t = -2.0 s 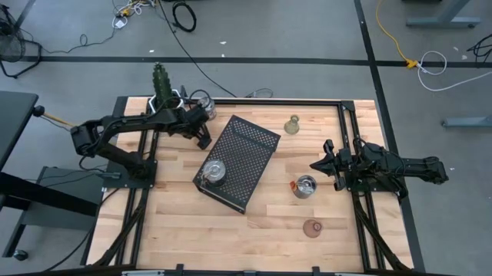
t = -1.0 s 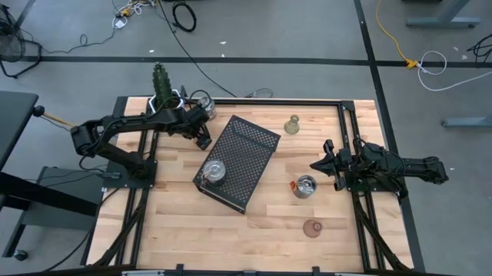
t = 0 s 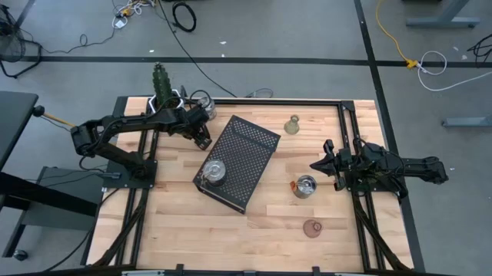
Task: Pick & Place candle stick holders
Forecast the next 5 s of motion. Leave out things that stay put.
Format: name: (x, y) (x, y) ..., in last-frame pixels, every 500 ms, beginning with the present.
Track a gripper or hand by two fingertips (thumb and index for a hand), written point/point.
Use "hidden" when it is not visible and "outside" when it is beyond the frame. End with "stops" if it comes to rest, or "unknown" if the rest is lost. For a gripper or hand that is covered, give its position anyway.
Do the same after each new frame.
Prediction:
robot's left gripper: (199, 132)/(205, 138) (199, 133)/(205, 138) (199, 133)/(205, 138) (199, 133)/(205, 138) (200, 134)/(205, 139) (200, 134)/(205, 139) (200, 134)/(205, 139) (201, 129)/(206, 134) (199, 124)/(204, 129) (201, 113)/(207, 119) (206, 107)/(211, 114)

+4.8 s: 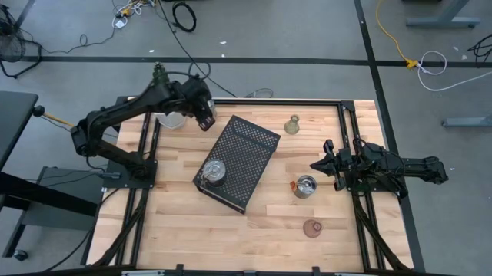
pink glass candlestick holder: (209, 116) (214, 116) (220, 114) (227, 113) (232, 116) (235, 122) (237, 125) stops
robot's left gripper: (204, 107)/(209, 114) (207, 109)/(212, 116) (210, 110)/(215, 117) (221, 101)/(226, 108) (230, 111)/(233, 118) (234, 116)/(236, 124) stops

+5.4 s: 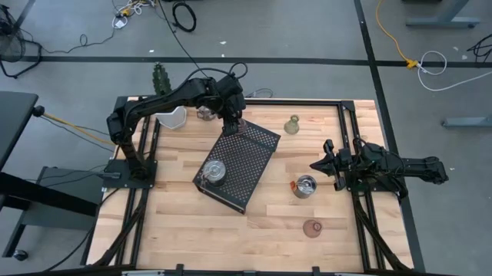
robot's left gripper: (238, 115)/(239, 123) (238, 114)/(239, 124) (238, 114)/(240, 123) (238, 114)/(240, 123) (237, 112)/(240, 126) (237, 111)/(240, 127) (236, 112)/(239, 128) (233, 109)/(236, 125) (231, 103)/(236, 121) (227, 101)/(232, 119) (211, 90)/(218, 108)

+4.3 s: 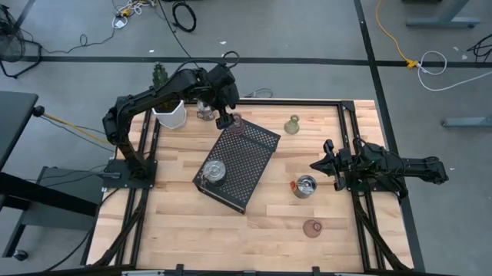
human hand: outside outside (169, 274)/(163, 256) (171, 274)/(164, 255) (172, 273)/(165, 255) (167, 274)/(163, 264) (167, 274)/(163, 267) (165, 274)/(160, 268) (163, 274)/(156, 268) (163, 274)/(154, 264) (164, 273)/(157, 261)
robot's left gripper: (230, 102)/(234, 120) (219, 95)/(225, 112) (206, 91)/(214, 107) (202, 87)/(212, 102) (204, 90)/(214, 105) (203, 95)/(218, 105) (203, 95)/(218, 104) (201, 98)/(216, 107) stops

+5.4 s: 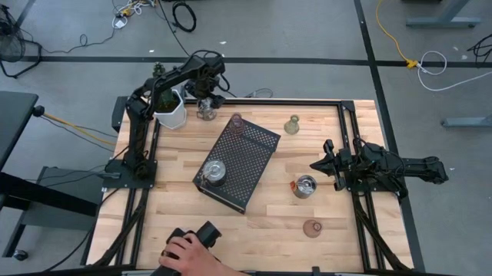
human hand: (167, 272)/(159, 260) (171, 271)/(163, 258) (171, 271)/(163, 258) (171, 271)/(163, 258) (171, 271)/(163, 258) (170, 271)/(163, 258) (169, 272)/(162, 258) (167, 273)/(158, 261) (162, 274)/(153, 267) (156, 274)/(147, 267) (152, 274)/(144, 271)

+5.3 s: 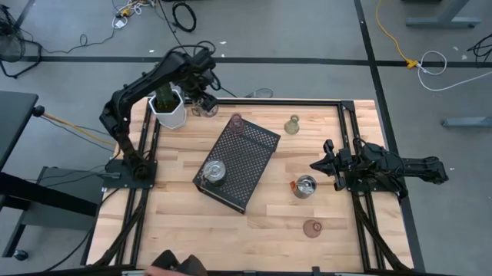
clear glass jar with clasp lid: (206, 105) (205, 104) (203, 104) (202, 109) (204, 115) (207, 121) (211, 128) (216, 130) (219, 133) (221, 137) (223, 142)
robot's left gripper: (198, 97)/(210, 108) (197, 95)/(208, 107) (191, 94)/(203, 106) (193, 97)/(200, 114) (195, 101)/(200, 119) (200, 106)/(200, 127) (206, 113)/(203, 134) (215, 116)/(210, 136) (218, 119)/(212, 139) (223, 126)/(216, 146) (225, 130)/(218, 149)

